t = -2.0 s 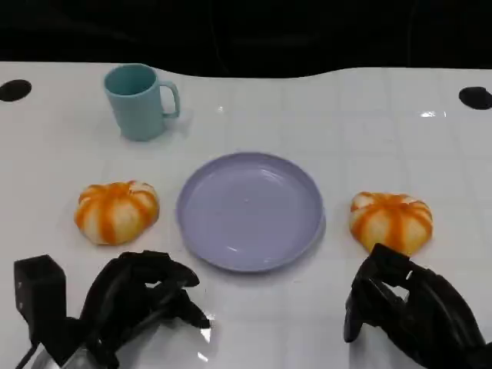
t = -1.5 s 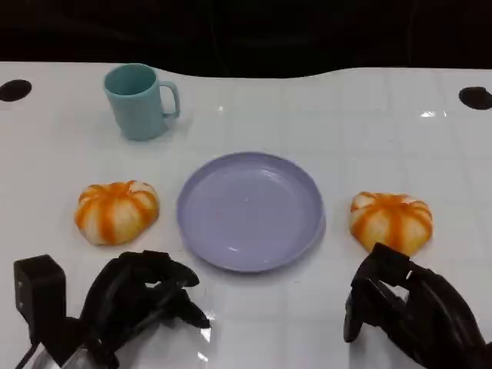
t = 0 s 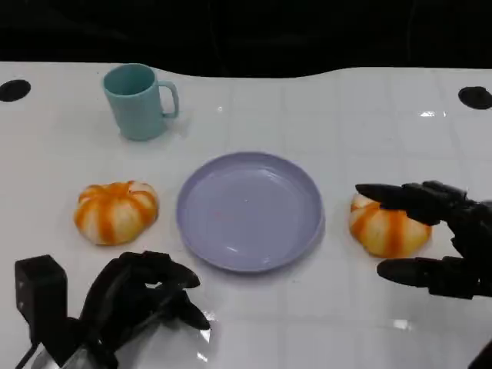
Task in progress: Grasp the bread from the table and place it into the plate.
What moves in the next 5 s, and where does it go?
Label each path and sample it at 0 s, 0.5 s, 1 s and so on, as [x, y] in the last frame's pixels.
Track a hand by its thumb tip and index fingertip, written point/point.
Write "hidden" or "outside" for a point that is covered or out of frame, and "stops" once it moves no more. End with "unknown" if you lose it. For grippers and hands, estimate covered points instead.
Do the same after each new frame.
orange-striped bread bun: [391, 224] [391, 224] [391, 224] [391, 224] [390, 224] [390, 223] [390, 222] [388, 221] [386, 218] [381, 212] [371, 191]
right black robot hand: [380, 269]/[358, 188] [389, 268]/[364, 181] [388, 267]/[363, 184] [387, 254]/[364, 176] [390, 255]/[369, 179] [380, 258]/[364, 183] [370, 259]/[359, 188] [366, 252]/[356, 193] [362, 247]/[353, 197] [357, 243]/[350, 197] [349, 222]/[344, 178]

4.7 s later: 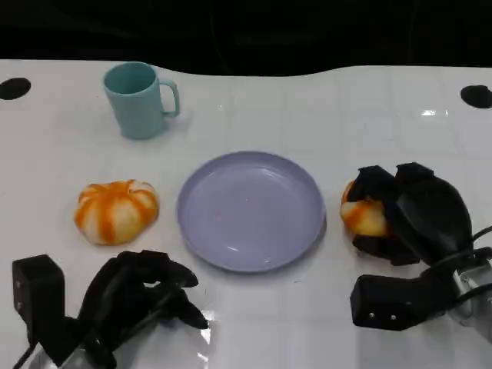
orange-striped bread bun: [380, 210] [366, 179] [319, 179] [272, 178] [268, 196] [258, 221] [256, 227] stops
left black robot hand: [206, 326]/[195, 283] [206, 326]/[195, 282] [207, 327]/[196, 283] [208, 327]/[198, 284] [208, 328]/[198, 285] [208, 329]/[198, 286] [210, 329]/[200, 286] [212, 329]/[202, 285] stops
right black robot hand: [355, 241]/[349, 198] [344, 210]/[341, 165] [302, 209]/[292, 168] [260, 209]/[243, 170] [258, 228]/[236, 179] [252, 228]/[230, 149] [266, 235]/[244, 161] [288, 248]/[270, 197] [317, 264]/[310, 252] [339, 300]/[335, 287] [345, 319]/[342, 293]

